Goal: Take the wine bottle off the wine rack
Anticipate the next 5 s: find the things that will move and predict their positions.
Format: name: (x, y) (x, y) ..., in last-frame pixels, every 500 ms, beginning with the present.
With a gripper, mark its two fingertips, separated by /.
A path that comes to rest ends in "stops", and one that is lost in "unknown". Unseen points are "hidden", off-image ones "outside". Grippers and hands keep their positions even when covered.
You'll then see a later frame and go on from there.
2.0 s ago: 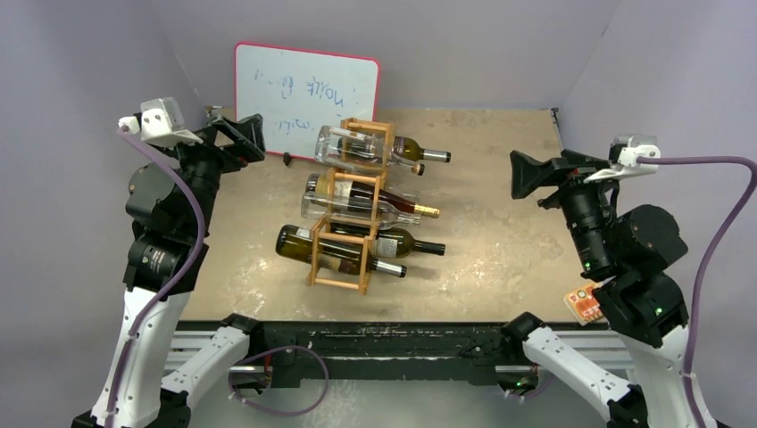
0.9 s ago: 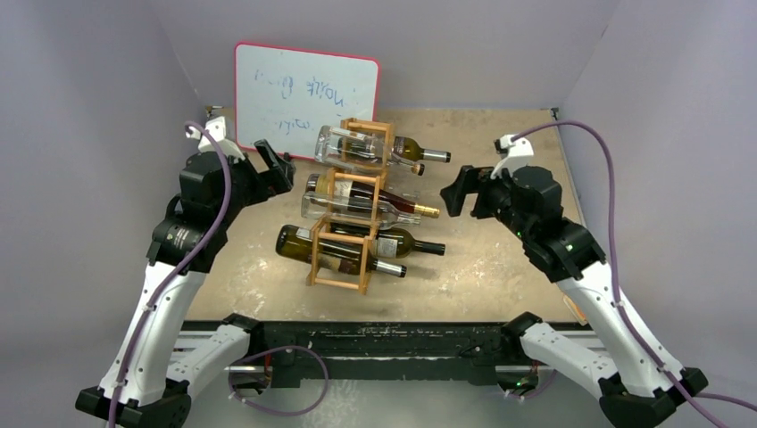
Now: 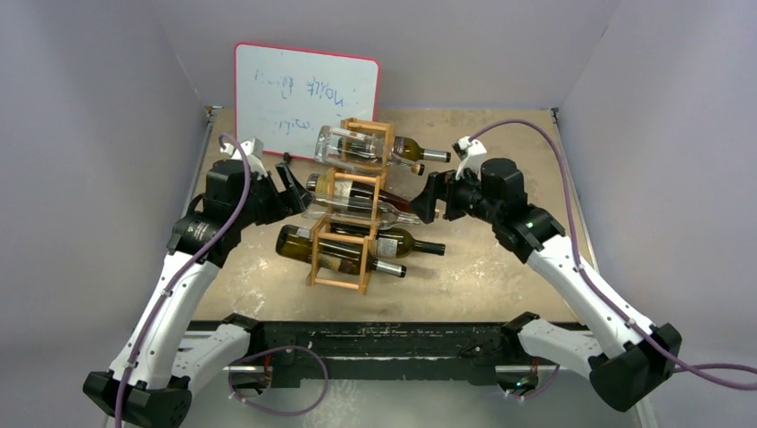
slim clear glass bottle: (354, 212) (354, 212) (354, 212) (354, 212) (352, 212) (350, 206) (352, 206) (354, 201) (356, 194) (358, 186) (354, 183)
robot's left gripper: (286, 205)/(313, 196) (299, 204)/(321, 195) (302, 204)/(322, 197) (300, 206)/(323, 197) (283, 188)/(311, 181) (309, 174)/(339, 186) (342, 177)/(362, 215) (352, 184)/(365, 219) (353, 183)/(365, 207) (344, 179)/(360, 200) (340, 176)/(359, 195)
robot's right gripper: (409, 204)/(438, 195) (396, 213)/(417, 206) (394, 223)/(406, 215) (391, 221)/(397, 216) (392, 222)/(394, 219) (389, 207)/(393, 207) (388, 204)/(392, 205) (389, 201)/(393, 202) (389, 191)/(394, 192) (389, 172)/(406, 172) (374, 161)/(392, 163)

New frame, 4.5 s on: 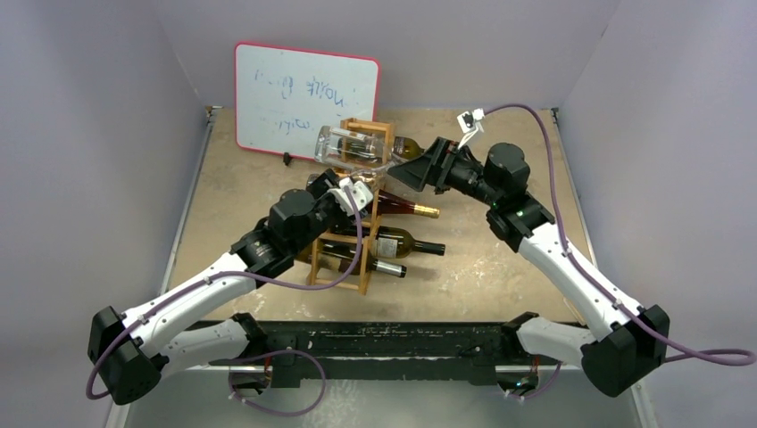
slim clear glass bottle: (358, 186) (354, 183) (349, 181) (348, 181) (337, 175) (341, 143) (413, 107) (489, 113) (514, 143) (525, 133) (524, 123)
robot's left gripper: (343, 178)/(360, 199) (340, 176)/(358, 195) (340, 176)/(358, 195) (339, 176)/(358, 195) (317, 164)/(353, 192) (269, 162)/(315, 177) (261, 164)/(308, 174) (277, 166)/(321, 180) (283, 167)/(326, 182) (283, 167)/(326, 180) (275, 167)/(319, 177)
robot's right gripper: (389, 170)/(406, 170) (373, 160)/(390, 162) (363, 157)/(374, 160) (366, 157)/(372, 160) (359, 149)/(365, 151) (361, 109)/(368, 112) (455, 72)/(463, 76) (541, 81)/(553, 87) (539, 115)/(550, 120) (541, 98)/(552, 102) (538, 89)/(548, 92)

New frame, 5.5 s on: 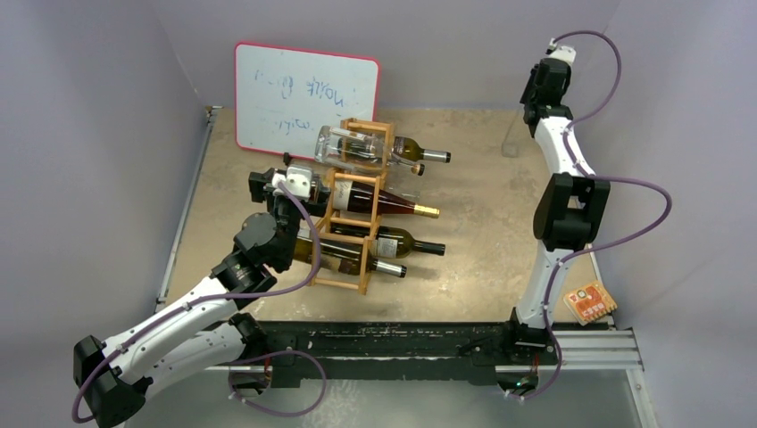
robot's left gripper: (275, 167)/(319, 176) (273, 167)/(318, 176) (272, 167)/(317, 176) (271, 167)/(316, 175) (271, 167)/(316, 175) (275, 167)/(320, 176) (276, 167)/(321, 177) (276, 167)/(321, 177) (276, 167)/(321, 177) (285, 167)/(329, 181) (297, 148)/(341, 165)
robot's right gripper: (533, 92)/(543, 95) (524, 86)/(558, 94) (529, 61)/(565, 73) (439, 131)/(455, 142) (425, 140)/(434, 155) (413, 158)/(417, 172) (397, 162)/(396, 172) (398, 161)/(397, 171) (398, 159)/(398, 164) stops

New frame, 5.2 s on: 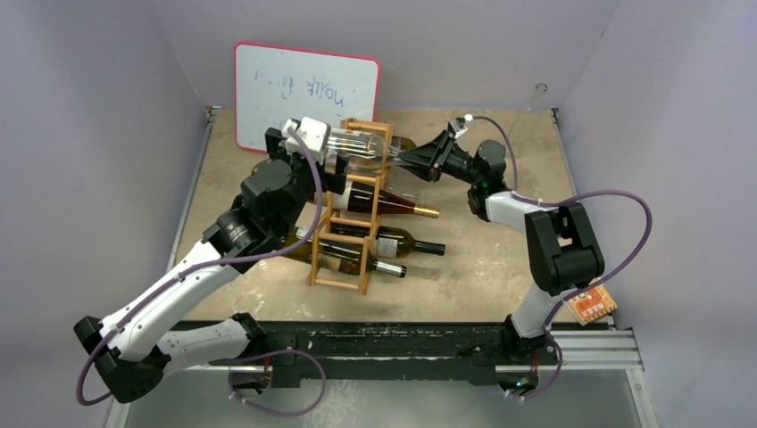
robot's left gripper: (301, 140)/(345, 155) (293, 124)/(335, 127) (311, 127)/(345, 124) (306, 133)/(341, 135) (265, 136)/(305, 136) (265, 139)/(307, 139) (269, 142)/(310, 143) (274, 142)/(315, 145) (277, 145)/(319, 150) (278, 145)/(319, 150) (266, 147)/(309, 150)
robot's right gripper: (398, 155)/(398, 161) (403, 154)/(403, 161) (405, 151)/(405, 159) (406, 144)/(412, 163) (421, 133)/(428, 157) (422, 144)/(429, 176) (409, 145)/(411, 175) (407, 149)/(406, 167) (405, 149)/(403, 166) (407, 150)/(406, 160) (407, 144)/(406, 154)

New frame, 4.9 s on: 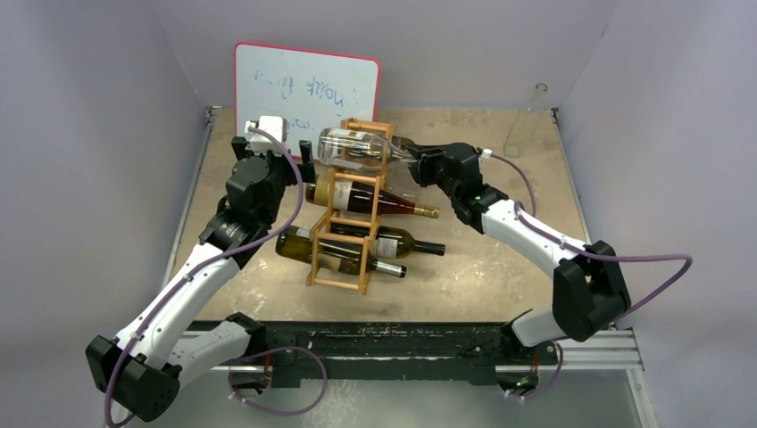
wide clear bottle with stopper: (365, 150) (367, 149) (368, 147) (375, 139) (390, 135) (406, 135) (433, 132) (500, 146) (526, 156) (543, 163) (543, 164)
robot's right gripper: (407, 145)/(407, 156) (408, 136)/(408, 146) (407, 133)/(407, 143) (417, 124)/(416, 134) (431, 107)/(435, 116) (435, 83)/(442, 89) (451, 71)/(460, 76) (528, 96)/(539, 103) (558, 130)/(568, 137) (572, 123)/(581, 130) (567, 123)/(576, 128)

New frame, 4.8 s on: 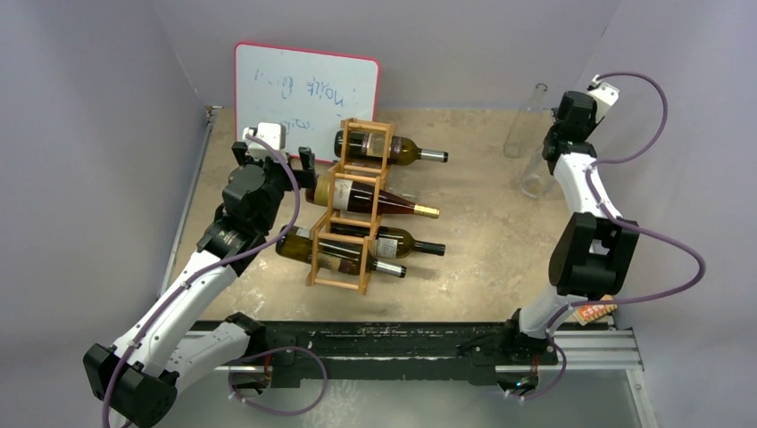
robot's left gripper: (271, 150)/(313, 154) (271, 150)/(313, 154) (271, 150)/(313, 154) (272, 150)/(313, 154) (273, 151)/(315, 155) (275, 151)/(317, 155) (282, 153)/(323, 158) (275, 178)/(313, 175) (274, 214)/(305, 207) (281, 227)/(309, 217) (281, 225)/(312, 215)
robot's right gripper: (568, 126)/(577, 132) (568, 118)/(577, 124) (563, 113)/(580, 124) (574, 84)/(608, 107) (532, 98)/(567, 112) (427, 180)/(454, 177) (419, 208)/(441, 201) (389, 252)/(401, 236) (381, 273)/(389, 256) (382, 276)/(385, 270) (388, 272)/(392, 267)

